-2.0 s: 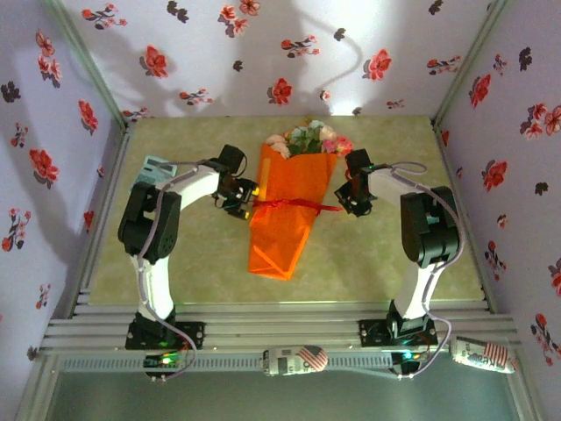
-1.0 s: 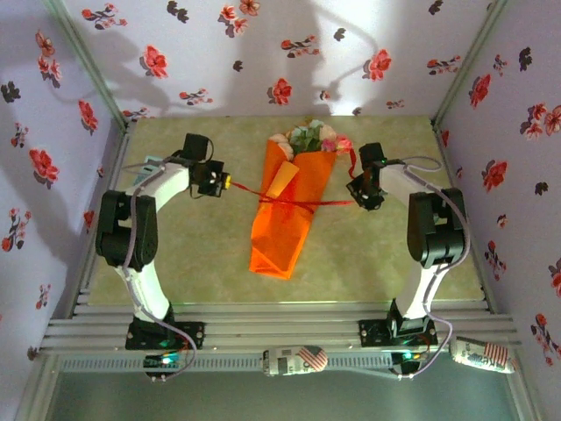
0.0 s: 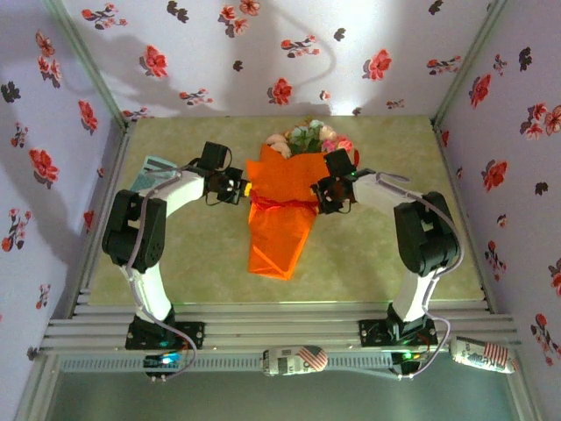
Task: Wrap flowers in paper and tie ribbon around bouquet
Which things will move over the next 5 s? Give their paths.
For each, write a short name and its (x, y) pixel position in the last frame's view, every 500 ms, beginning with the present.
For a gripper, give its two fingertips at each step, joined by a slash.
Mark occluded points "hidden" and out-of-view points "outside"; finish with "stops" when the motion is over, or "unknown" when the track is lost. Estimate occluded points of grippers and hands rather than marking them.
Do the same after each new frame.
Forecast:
bouquet in orange paper: (292, 193) (292, 193) (292, 193) (292, 192) (295, 188) (299, 183) (298, 181) (298, 179) stops
red ribbon: (291, 203) (291, 202) (291, 201) (291, 199) (292, 193) (293, 192) (292, 189) (291, 186) stops
robot's left gripper: (249, 189)/(249, 189) (249, 189)/(249, 189) (249, 191)/(249, 191) (242, 187)/(242, 186) (216, 177)/(216, 176) (202, 175)/(202, 175) (191, 176)/(191, 176) (189, 178)/(189, 178) (186, 181)/(186, 181) stops
robot's right gripper: (314, 195)/(317, 207) (311, 200)/(314, 209) (307, 196)/(308, 199) (320, 190)/(320, 190) (359, 196)/(359, 197) (384, 204)/(384, 204) (384, 194)/(384, 194) (387, 190)/(387, 191) (390, 185)/(390, 186) (391, 183)/(391, 184) (393, 182)/(393, 182)

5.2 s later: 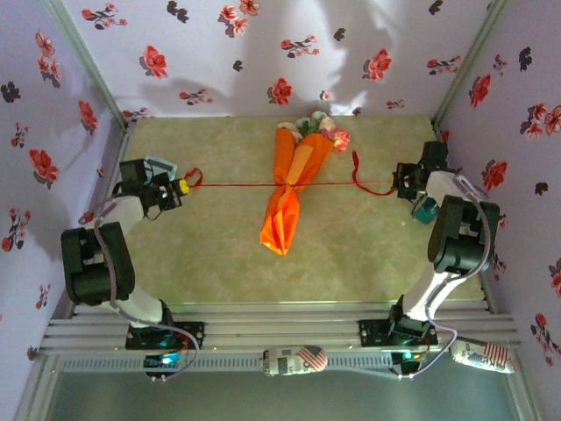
red ribbon: (290, 183) (290, 183) (294, 187) (298, 191) stops
robot's left gripper: (184, 186)/(184, 185) (182, 187)/(182, 187) (184, 187)/(184, 186) (256, 160)/(256, 160) (264, 162)/(264, 162) (240, 165)/(240, 165) (229, 170)/(229, 170) (226, 172)/(226, 171) (222, 169)/(222, 169) (220, 171)/(220, 171) (217, 174)/(217, 174)
robot's right gripper: (393, 182)/(393, 182) (393, 182)/(393, 182) (393, 181)/(393, 182) (371, 186)/(372, 187) (366, 197)/(371, 208) (277, 180)/(290, 186) (241, 192)/(256, 188) (237, 188)/(249, 184) (256, 178)/(268, 190) (245, 180)/(247, 199) (250, 181)/(250, 181)

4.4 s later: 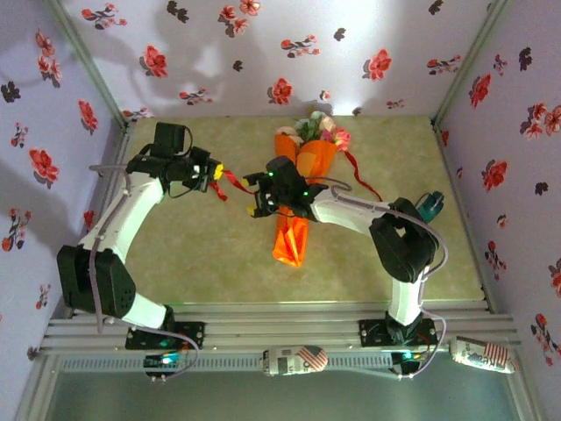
red ribbon: (299, 195) (299, 195) (300, 196) (303, 198) (303, 198) (301, 197) (301, 196) (301, 196) (303, 196) (306, 195) (312, 195)
robot's left gripper: (220, 169)/(220, 169) (218, 174)/(218, 174) (214, 204)/(219, 183) (242, 217)/(240, 193) (262, 206)/(260, 183) (281, 202)/(280, 180) (282, 194)/(281, 182) (275, 191)/(274, 183) (272, 185)/(272, 184) (290, 167)/(290, 167) (300, 167)/(300, 166)
robot's right gripper: (245, 184)/(249, 205) (250, 181)/(250, 182) (252, 178)/(252, 179) (254, 179)/(254, 180) (274, 182)/(274, 183) (287, 183)/(287, 183) (287, 185)/(287, 186) (288, 186)/(288, 187) (285, 185)/(285, 190) (336, 158)/(342, 173) (356, 172)/(368, 178)

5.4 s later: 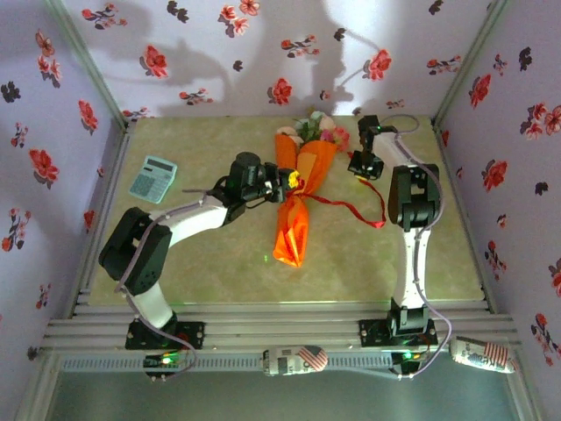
red ribbon: (313, 196) (308, 184) (292, 179) (282, 187) (278, 193) (276, 193) (275, 192) (274, 191) (276, 193) (278, 196) (281, 198)
robot's left gripper: (299, 175)/(299, 175) (297, 180)/(297, 180) (291, 198)/(291, 197) (290, 205)/(291, 205) (295, 206)/(295, 206) (279, 176)/(280, 176) (276, 170)/(276, 170) (269, 164)/(269, 164) stops
robot's right gripper: (361, 177)/(361, 177) (335, 111)/(335, 111) (255, 118)/(256, 118) (233, 160)/(234, 160) (233, 180)/(247, 181) (302, 164)/(313, 168) (262, 203)/(273, 206) (255, 209)/(268, 213) (262, 213)/(263, 213) (248, 195)/(249, 195) (278, 197)/(279, 197)

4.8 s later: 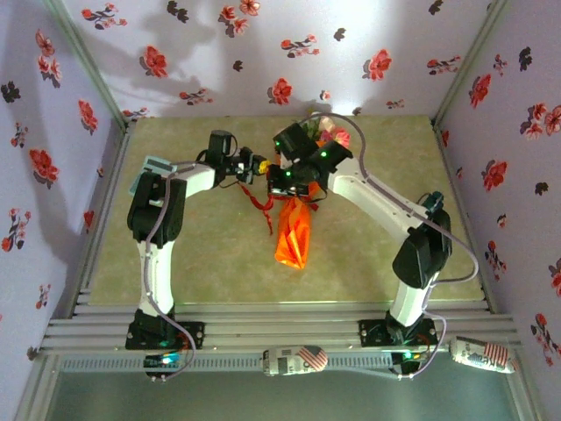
red ribbon: (280, 198) (285, 198) (291, 196) (293, 195) (296, 198) (299, 203) stops
robot's left gripper: (269, 165)/(270, 164) (270, 165)/(271, 165) (271, 168)/(271, 168) (269, 170)/(270, 170) (269, 171)/(269, 170) (269, 163)/(269, 162) (266, 179)/(266, 179) stops
robot's right gripper: (271, 192)/(271, 192) (296, 193)/(297, 193) (324, 195)/(325, 195) (323, 187)/(324, 187) (340, 200)/(340, 200) (333, 225)/(344, 228) (314, 199)/(314, 199) (307, 194)/(309, 197) (309, 202)/(312, 207) (311, 194)/(315, 199) (313, 200)/(316, 202)

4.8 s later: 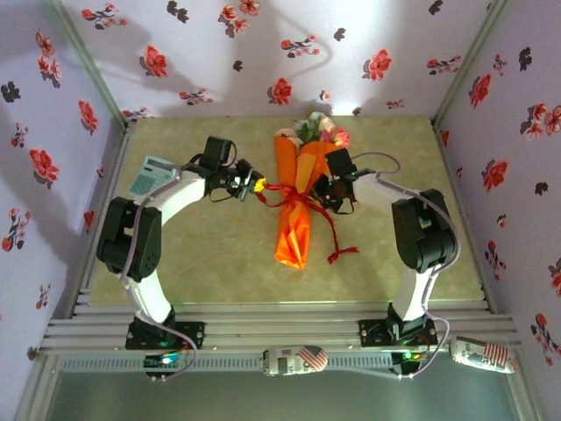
robot's left gripper: (265, 183)/(265, 183) (265, 182)/(265, 181) (264, 183)/(264, 183) (257, 199)/(262, 189) (272, 197)/(279, 179) (290, 207)/(295, 191) (293, 205)/(298, 191) (295, 202)/(298, 192) stops
robot's right gripper: (312, 197)/(316, 200) (315, 199)/(316, 199) (315, 192)/(315, 193) (312, 197)/(312, 197) (309, 192)/(310, 193) (308, 191)/(308, 191) (308, 192)/(308, 193) (308, 195)/(308, 195) (308, 193)/(308, 194) (308, 196)/(308, 196) (305, 189)/(305, 190)

